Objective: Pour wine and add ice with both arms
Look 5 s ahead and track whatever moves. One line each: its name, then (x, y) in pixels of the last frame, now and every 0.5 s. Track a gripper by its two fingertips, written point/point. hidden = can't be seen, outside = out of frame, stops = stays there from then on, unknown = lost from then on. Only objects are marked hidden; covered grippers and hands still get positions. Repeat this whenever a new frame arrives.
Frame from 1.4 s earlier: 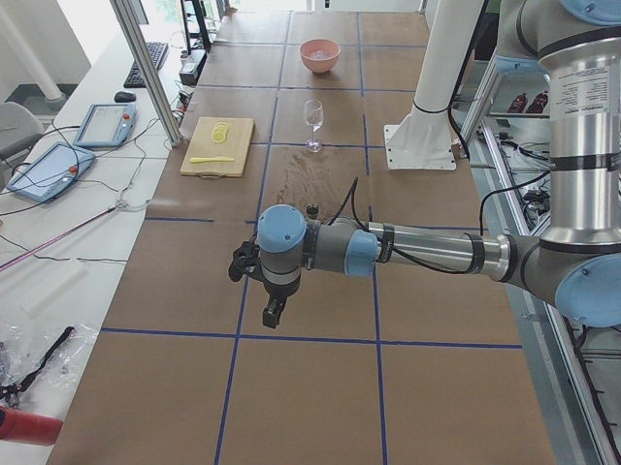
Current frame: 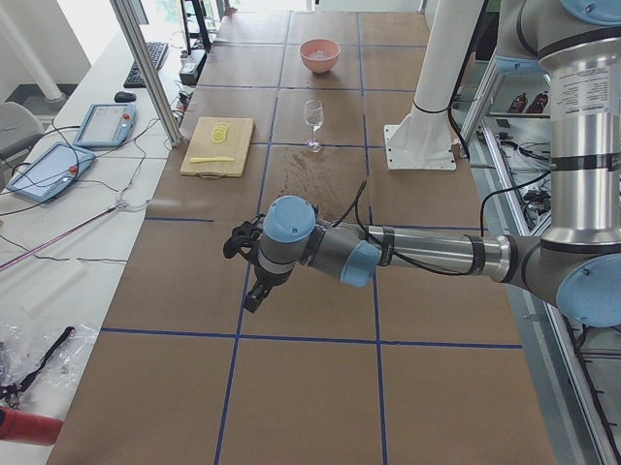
robot's left gripper: (254, 306)/(275, 278) (233, 276)/(259, 253) (239, 249)/(263, 227) (254, 220)/(273, 197) (273, 212)/(287, 189) (292, 212)/(302, 191) (303, 212)/(311, 192) (307, 220)/(313, 200) (308, 225)/(315, 205) (309, 229)/(315, 211) (308, 227)/(312, 216)

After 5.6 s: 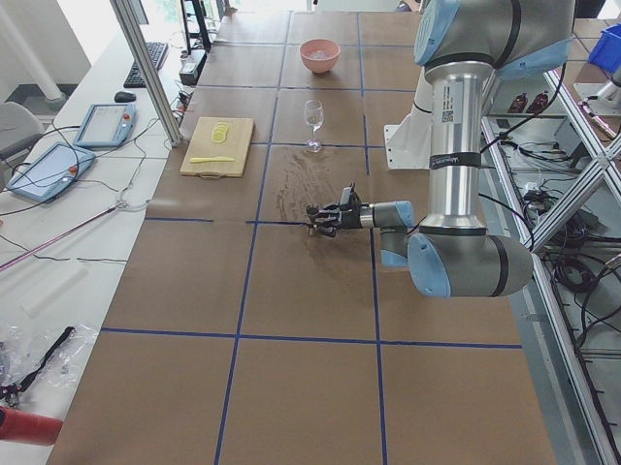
steel jigger: (312, 220) (312, 220) (312, 220) (312, 217) (311, 215) (313, 197) (314, 179) (314, 161) (314, 145) (314, 130) (310, 123)
robot's left gripper: (308, 225)/(311, 217) (308, 225)/(311, 216) (308, 226)/(310, 217) (308, 224)/(309, 219) (308, 220)/(309, 215) (308, 202)/(310, 197) (309, 180)/(311, 176) (310, 166)/(312, 162) (310, 149)/(312, 146) (309, 132)/(312, 130) (307, 124)/(309, 122)

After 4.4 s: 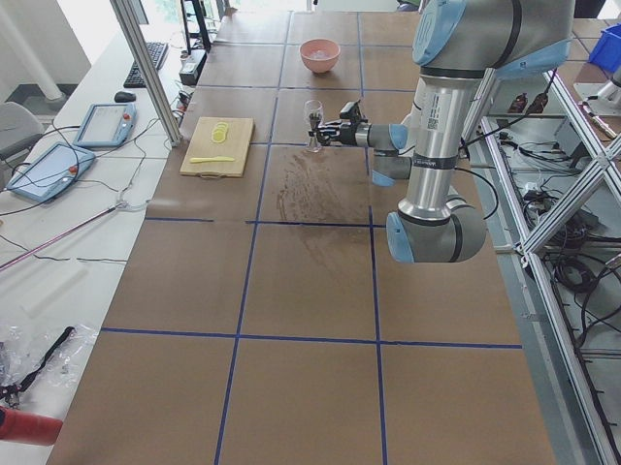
steel jigger: (314, 131) (311, 124) (307, 116) (304, 111) (304, 109) (304, 106) (304, 102) (304, 100) (303, 95) (302, 92) (301, 102)
robot's left gripper: (309, 134)/(312, 131) (307, 125)/(310, 123) (303, 117)/(305, 117) (299, 113)/(301, 114) (298, 109)/(300, 112) (298, 104)/(299, 108) (297, 102)/(299, 107) (297, 100)/(299, 105) (297, 98)/(298, 103) (296, 89)/(297, 93) (296, 101)/(297, 105)

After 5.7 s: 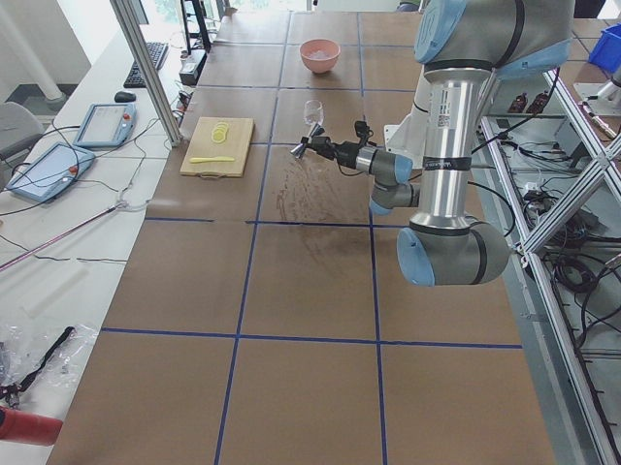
steel jigger: (307, 141) (317, 158) (321, 171) (320, 180) (319, 188) (312, 200) (305, 210) (305, 214) (306, 216) stops
robot's left gripper: (302, 140)/(303, 143) (310, 162)/(313, 164) (320, 170)/(324, 168) (322, 180)/(325, 176) (320, 192)/(323, 187) (307, 206)/(310, 201) (301, 216)/(303, 212) (301, 222)/(303, 217) stops

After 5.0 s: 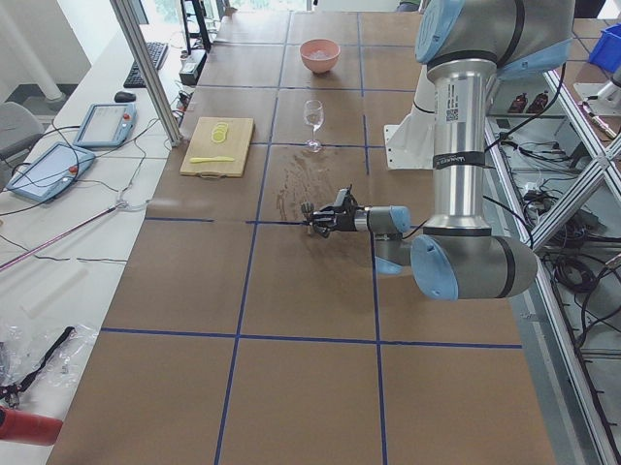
robot's left gripper: (305, 222)/(306, 218) (307, 222)/(309, 218) (308, 222)/(310, 218) (308, 226)/(313, 214) (308, 226)/(316, 207) (304, 215)/(313, 195) (286, 207)/(297, 189) (246, 212)/(262, 196) (221, 243)/(241, 225) (226, 301)/(243, 274) (267, 352)/(278, 318)

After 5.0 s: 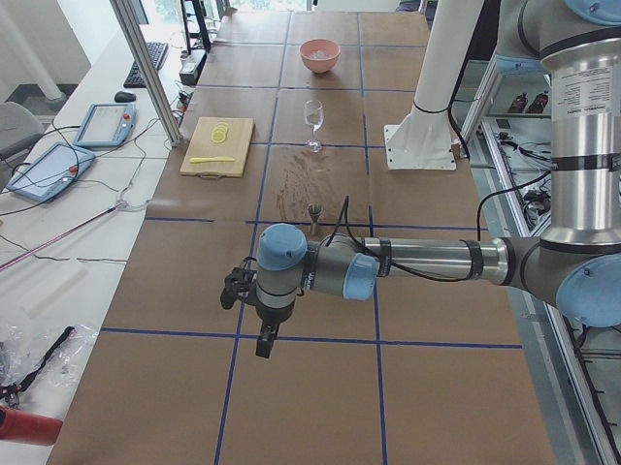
robot's left gripper: (267, 352)/(278, 318) (302, 354)/(307, 318) (296, 343)/(303, 307) (293, 337)/(301, 301) (292, 335)/(300, 299) stops
robot's right gripper: (316, 7)/outside (316, 7)/(313, 1) (315, 17)/(312, 11) (314, 40)/(314, 33) (314, 53)/(315, 46) (318, 56)/(319, 51) (320, 57)/(321, 53) (320, 55)/(321, 53) (316, 50)/(316, 49) (306, 49)/(305, 47) (310, 60)/(310, 58)

